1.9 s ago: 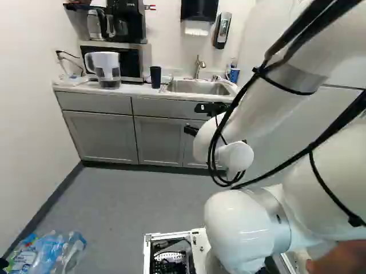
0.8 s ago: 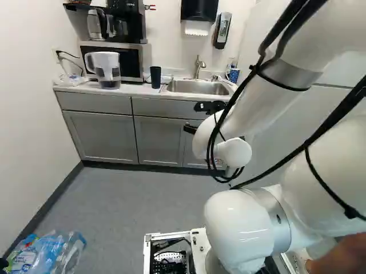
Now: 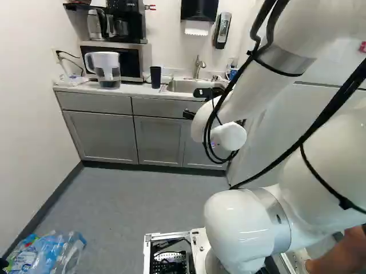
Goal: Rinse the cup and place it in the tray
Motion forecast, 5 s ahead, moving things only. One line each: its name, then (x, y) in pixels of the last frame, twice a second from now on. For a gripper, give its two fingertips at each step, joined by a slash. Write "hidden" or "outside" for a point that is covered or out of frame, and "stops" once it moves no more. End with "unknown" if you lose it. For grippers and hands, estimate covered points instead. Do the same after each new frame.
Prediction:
black robot gripper: (186, 111)/(218, 114) (186, 102)/(218, 105) (186, 95)/(218, 97) (185, 90)/(217, 92) (185, 85)/(217, 88) (185, 82)/(217, 84) (185, 78)/(217, 80) (185, 73)/(217, 75) (185, 68)/(216, 70) stops

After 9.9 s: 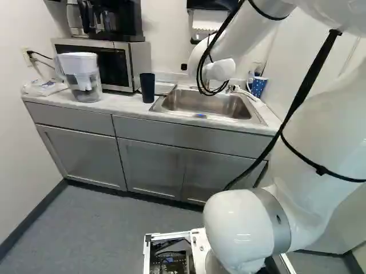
metal faucet handle: hidden hidden hidden (209, 63) (209, 63) (214, 64) (230, 65) (232, 65) (235, 66) stops
black robot gripper: (185, 66)/(215, 68) (185, 60)/(216, 62) (185, 58)/(216, 60) (185, 56)/(216, 59) (185, 56)/(216, 59) (185, 56)/(216, 59) (185, 56)/(216, 59) (185, 56)/(216, 59) (185, 56)/(216, 59) (187, 56)/(217, 59) (190, 56)/(220, 59)

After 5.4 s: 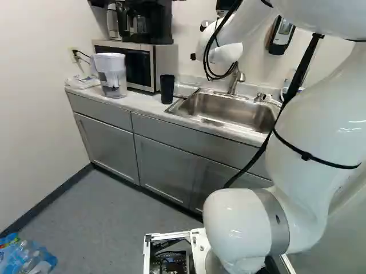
black robot gripper: (193, 56)/(222, 59) (198, 57)/(226, 59) (202, 57)/(229, 60) (206, 60)/(232, 62) (210, 63)/(235, 66) (212, 64)/(236, 67) (212, 64)/(236, 67) (212, 63)/(237, 66) (213, 61)/(237, 63) stops

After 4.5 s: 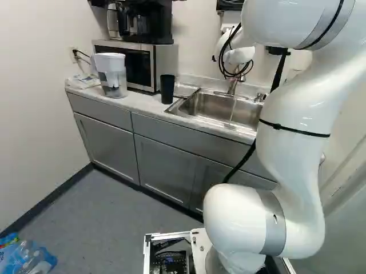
black robot gripper: (214, 60)/(238, 62) (214, 60)/(238, 62) (215, 58)/(239, 61) (215, 57)/(239, 59) (215, 55)/(241, 57) (217, 56)/(243, 59) (219, 60)/(247, 63) (222, 65)/(250, 69) (224, 70)/(253, 75) (225, 79)/(255, 83) (225, 88)/(256, 91)

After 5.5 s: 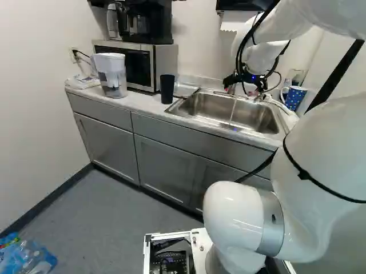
black robot gripper: (225, 90)/(256, 93) (222, 90)/(253, 94) (214, 91)/(245, 94) (205, 90)/(235, 94) (196, 90)/(225, 93) (186, 89)/(215, 92) (177, 89)/(205, 90) (167, 90)/(195, 90) (160, 92)/(188, 92) (157, 94)/(184, 95) (156, 95)/(182, 97)

